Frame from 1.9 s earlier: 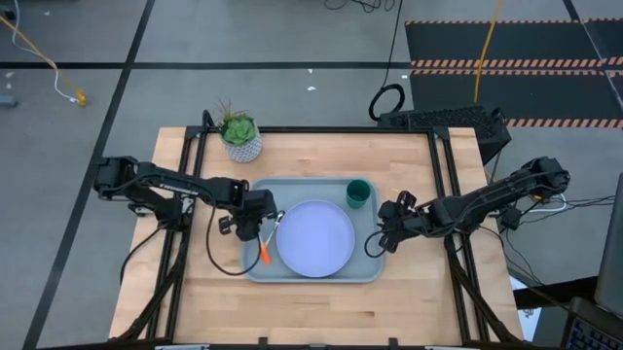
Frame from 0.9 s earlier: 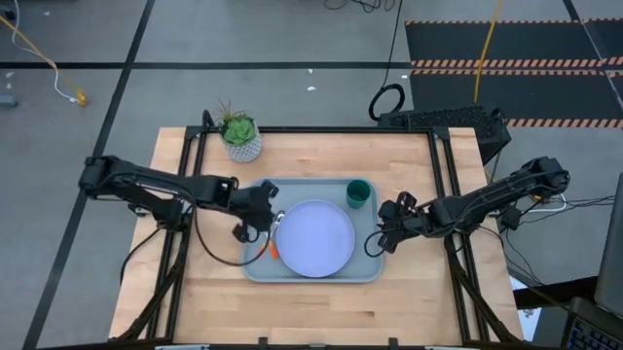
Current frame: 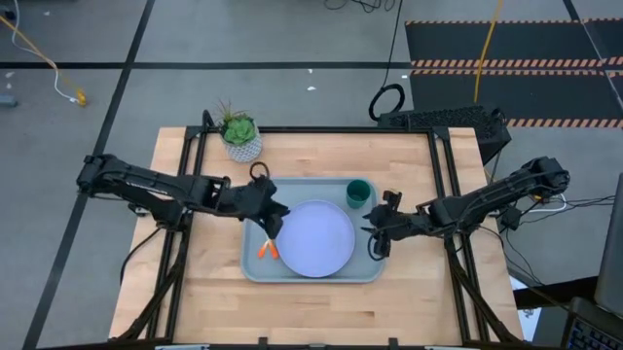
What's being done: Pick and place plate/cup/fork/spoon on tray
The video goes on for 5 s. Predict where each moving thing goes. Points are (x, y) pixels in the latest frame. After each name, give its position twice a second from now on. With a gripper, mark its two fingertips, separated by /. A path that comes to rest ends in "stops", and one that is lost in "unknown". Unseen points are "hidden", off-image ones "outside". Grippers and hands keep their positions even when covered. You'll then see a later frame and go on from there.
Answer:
robot's left gripper: (288, 207)/(290, 210) (294, 184)/(297, 187) (301, 195)/(304, 198) (299, 156)/(302, 159) (304, 160)/(304, 160) (277, 179)/(280, 181) (271, 205)/(273, 207) (265, 202)/(268, 202) (258, 220)/(267, 221) (259, 215)/(267, 215) (260, 222)/(265, 220)
robot's right gripper: (361, 226)/(363, 217) (352, 217)/(353, 206) (356, 229)/(355, 217) (355, 196)/(358, 186) (357, 188)/(360, 179) (357, 208)/(358, 198) (357, 210)/(358, 200) (362, 196)/(364, 185) (368, 193)/(370, 182) (376, 209)/(377, 198) (381, 226)/(380, 215)

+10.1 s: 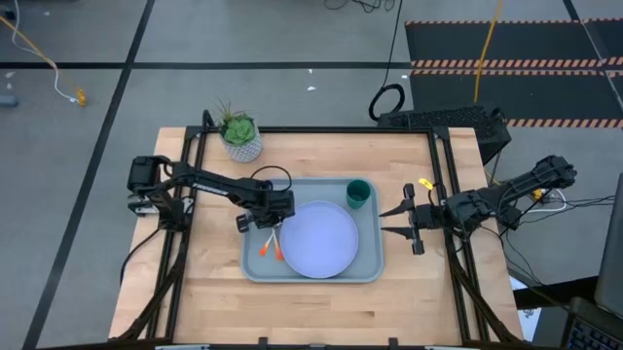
fork with orange handle: (274, 233) (272, 232) (263, 230) (260, 229) (261, 230) stops
robot's left gripper: (271, 225)/(272, 225) (274, 221)/(274, 221) (261, 218)/(262, 218) (257, 216)/(257, 215) (261, 220)/(262, 220) (260, 220)/(261, 220) stops

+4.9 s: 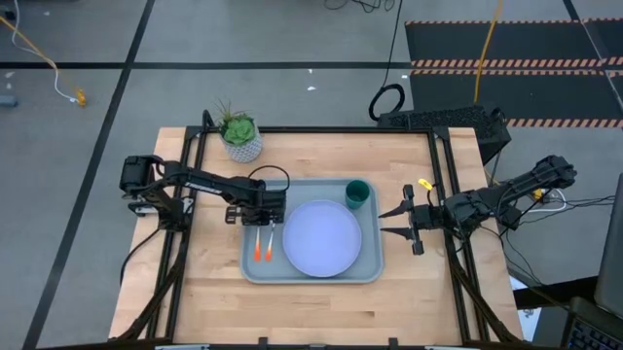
robot's left gripper: (257, 224)/(261, 224) (257, 224)/(262, 224) (253, 225)/(257, 225) (256, 224)/(261, 224) (257, 221)/(261, 221) (267, 216)/(272, 217) (266, 227)/(271, 228) (271, 215)/(276, 216) stops

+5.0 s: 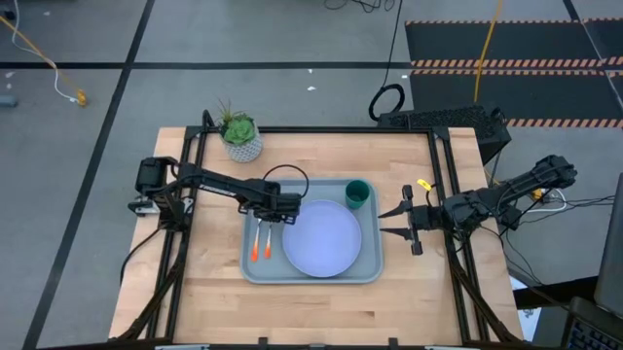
robot's left gripper: (269, 213)/(274, 215) (270, 216)/(275, 217) (286, 204)/(291, 206) (298, 193)/(302, 197) (311, 205)/(314, 209) (294, 211)/(294, 217) (262, 214)/(262, 220) (260, 215)/(261, 220) stops
robot's right gripper: (380, 229)/(378, 218) (380, 229)/(378, 218) (380, 229)/(378, 218) (378, 217)/(379, 206) (378, 212)/(380, 202) (377, 212)/(379, 203) (377, 224)/(379, 215) (369, 238)/(371, 229) (360, 251)/(361, 242) stops

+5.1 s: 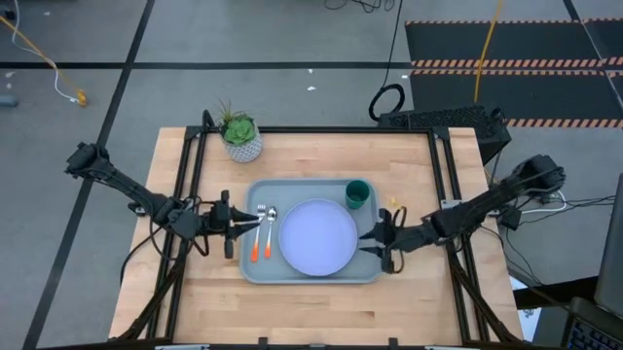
robot's left gripper: (259, 219)/(260, 224) (255, 210)/(256, 216) (248, 194)/(249, 199) (250, 200)/(250, 200) (250, 197)/(250, 197) (243, 197)/(243, 197) (241, 199)/(241, 199) (241, 198)/(241, 199) (241, 199)/(241, 199) (242, 202)/(242, 202) (239, 206)/(239, 206)
robot's right gripper: (358, 248)/(358, 239) (364, 226)/(365, 216) (371, 212)/(372, 206) (374, 208)/(374, 208) (375, 208)/(375, 208) (382, 210)/(382, 210) (390, 210)/(390, 210) stops

